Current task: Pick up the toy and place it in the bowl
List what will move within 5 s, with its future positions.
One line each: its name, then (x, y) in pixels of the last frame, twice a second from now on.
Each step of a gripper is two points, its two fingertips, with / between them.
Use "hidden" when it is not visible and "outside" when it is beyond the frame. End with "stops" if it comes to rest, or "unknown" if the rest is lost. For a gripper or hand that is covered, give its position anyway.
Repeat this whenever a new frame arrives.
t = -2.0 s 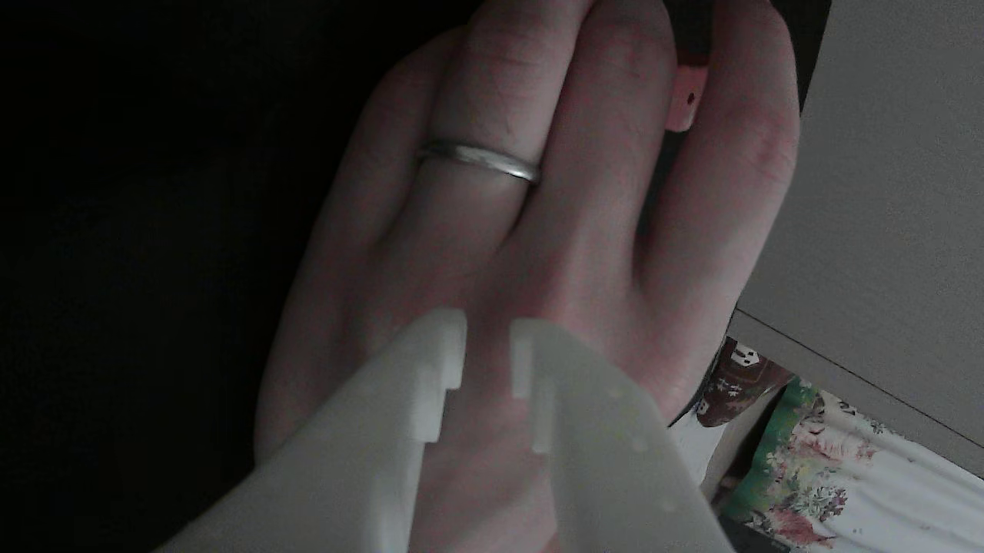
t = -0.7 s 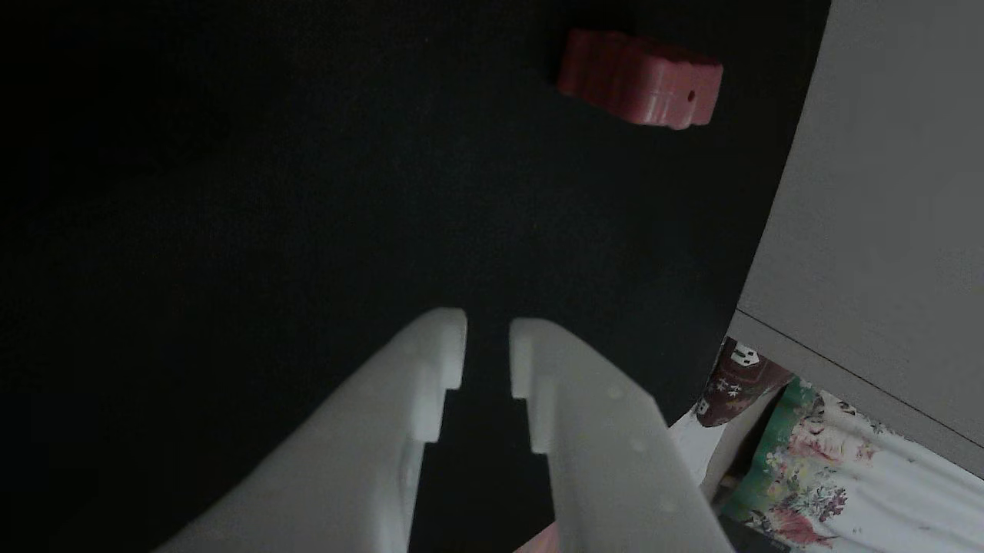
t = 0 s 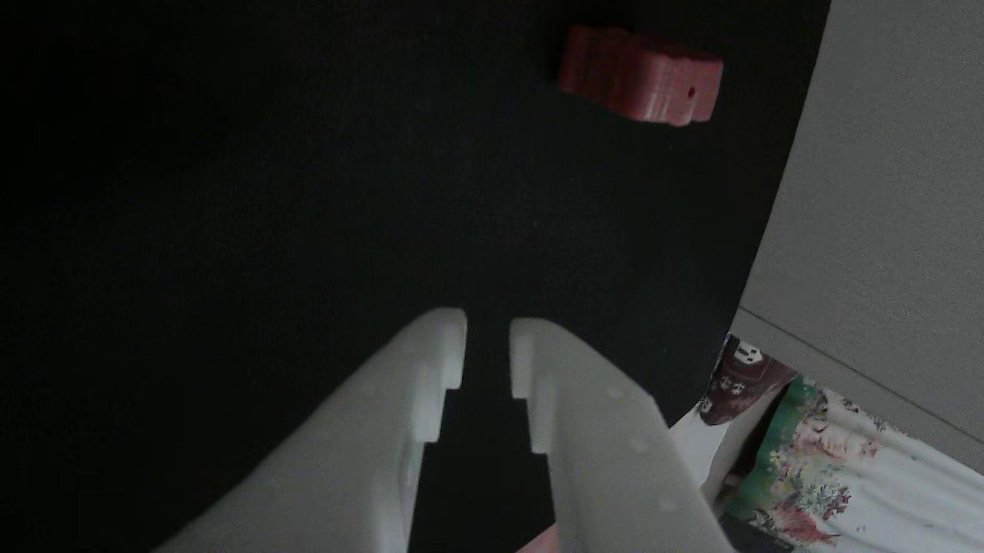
pink plastic toy: (640, 75) (633, 68) (626, 61) (527, 32) (547, 80) (527, 140) (521, 148) (512, 134) (492, 162) (481, 186) (518, 187)
white robot gripper: (455, 312)/(521, 321) (455, 312)/(518, 321) (455, 312)/(515, 321) (455, 310)/(514, 321) (464, 295)/(521, 304) (463, 287)/(520, 296) (463, 287)/(520, 296) (462, 288)/(519, 297) (459, 289)/(517, 299) (458, 290)/(517, 300) (458, 290)/(621, 293)

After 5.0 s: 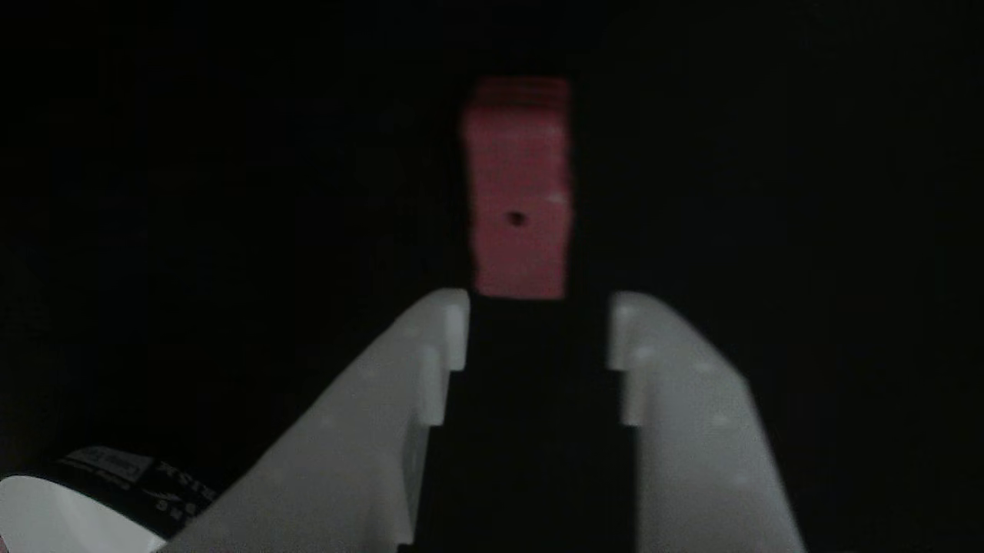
pink plastic toy: (518, 187) (604, 276) (583, 270) (574, 295) (578, 344) (534, 381) (523, 387) (522, 393) (520, 430) (523, 413) (454, 498)
white robot gripper: (458, 290)/(621, 293) (458, 290)/(743, 300) (458, 290)/(743, 300) (458, 292)/(743, 301) (458, 291)/(750, 301) (457, 290)/(626, 299) (457, 290)/(595, 298) (455, 296)/(594, 304) (454, 338)/(592, 347) (457, 315)/(597, 324) (455, 315)/(693, 326)

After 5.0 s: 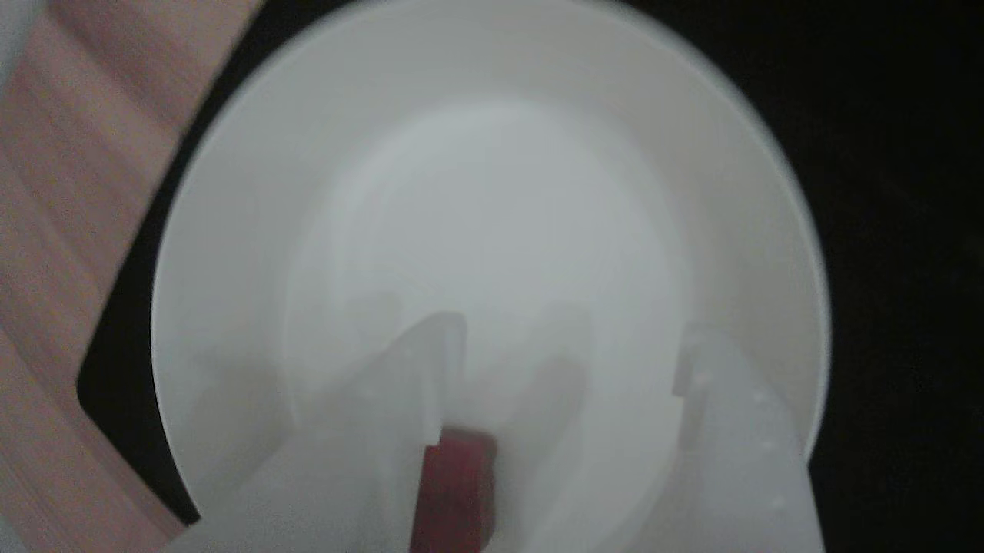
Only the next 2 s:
pink plastic toy: (454, 498) (65, 542) hidden hidden hidden
white robot gripper: (455, 315)/(693, 326) (458, 326)/(518, 335) (456, 313)/(517, 323) stops

